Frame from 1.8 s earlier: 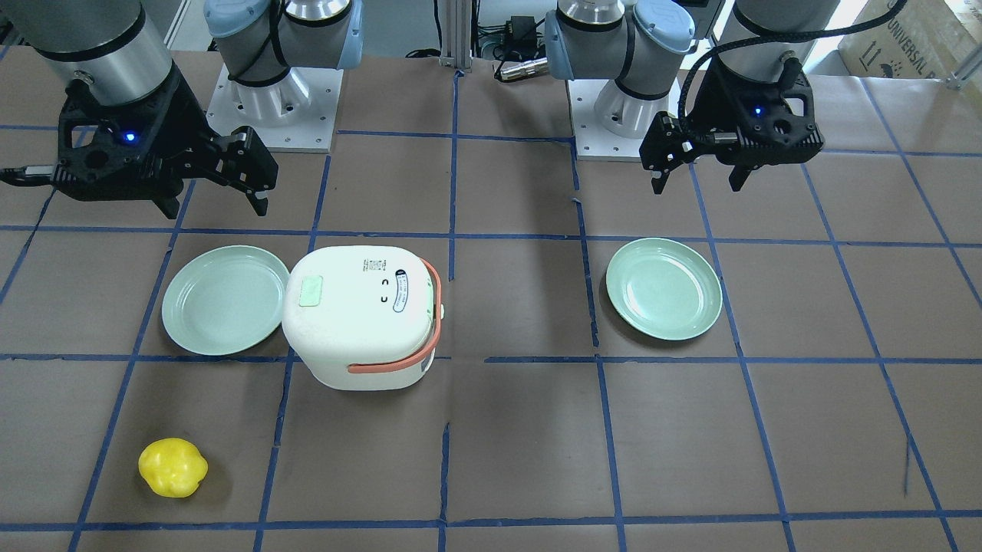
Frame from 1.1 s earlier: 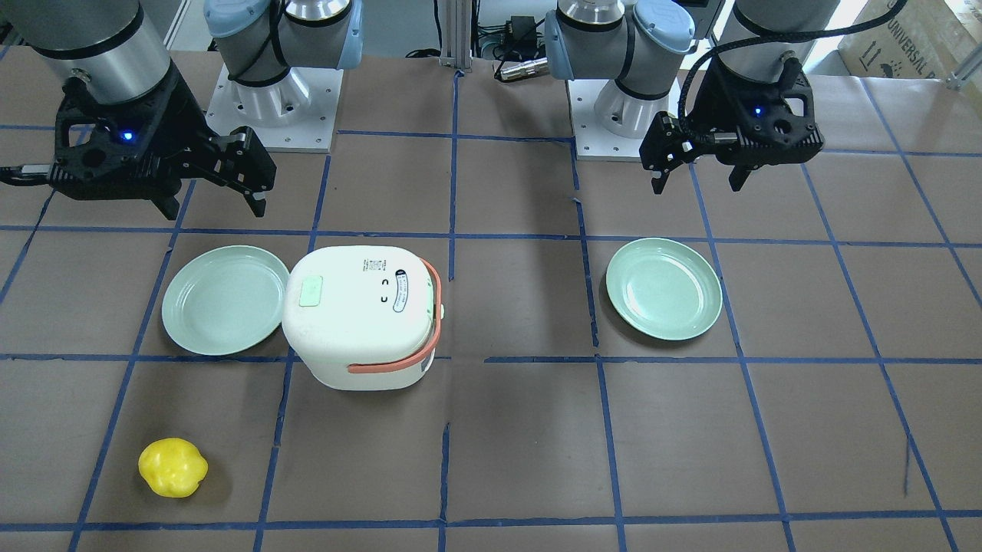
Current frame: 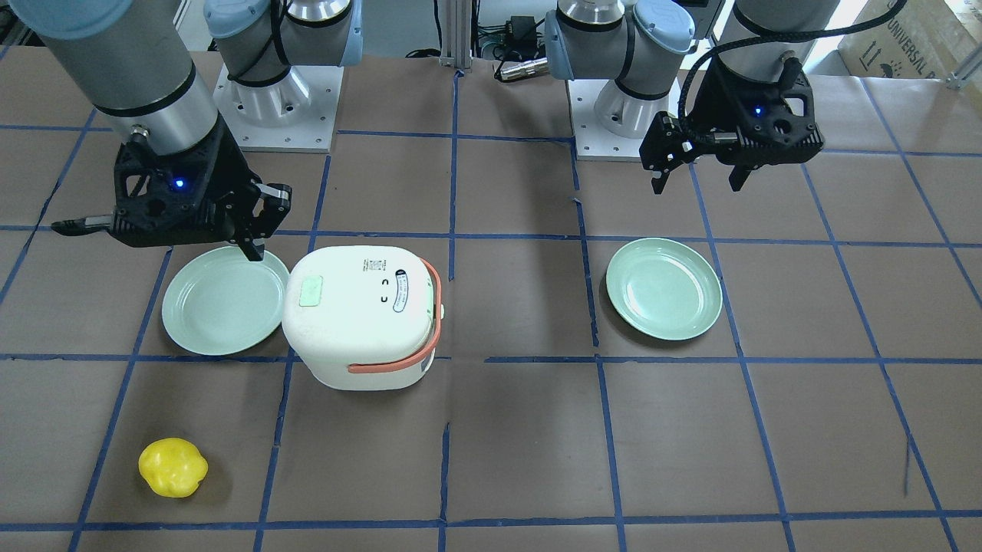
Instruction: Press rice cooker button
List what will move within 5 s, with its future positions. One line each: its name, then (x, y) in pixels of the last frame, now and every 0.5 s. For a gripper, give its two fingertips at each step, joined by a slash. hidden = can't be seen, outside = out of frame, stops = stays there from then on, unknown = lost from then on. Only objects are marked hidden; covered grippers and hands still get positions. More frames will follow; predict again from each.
robot's right gripper: (255, 253)/(254, 253) (281, 282)/(281, 282) (293, 294)/(292, 294) (300, 297)/(299, 297) (302, 298)/(301, 298) (304, 298)/(304, 299) (307, 298)/(306, 298) (307, 298)/(307, 298) (308, 300)/(307, 300) stops

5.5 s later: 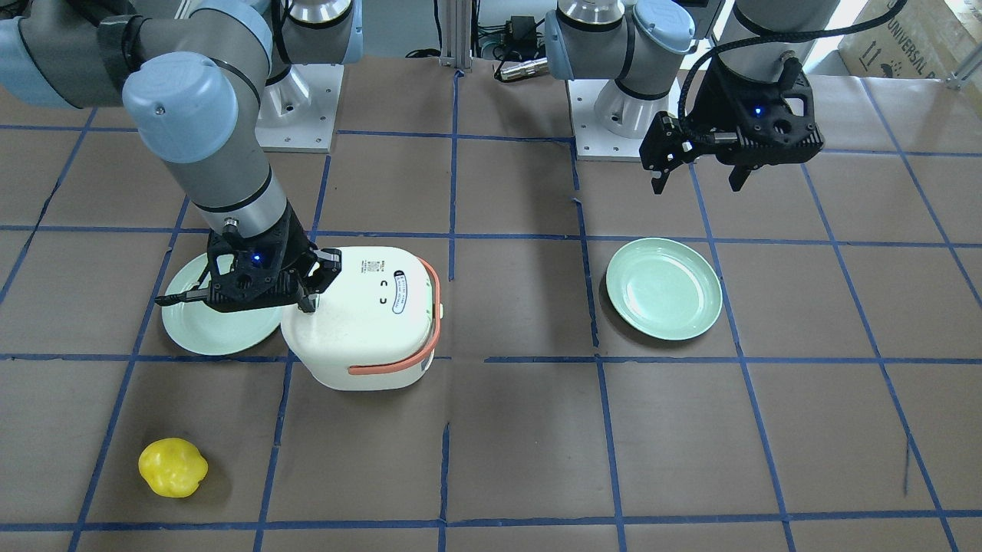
robot's right gripper: (309, 309)/(309, 309) (308, 312)/(308, 312) (307, 308)/(306, 308) (306, 296)/(295, 297) (316, 272)/(257, 280) (312, 242)/(231, 252) (287, 217)/(201, 224) (254, 196)/(165, 200) (252, 201)/(165, 203) (255, 210)/(170, 213) (259, 219)/(175, 222)

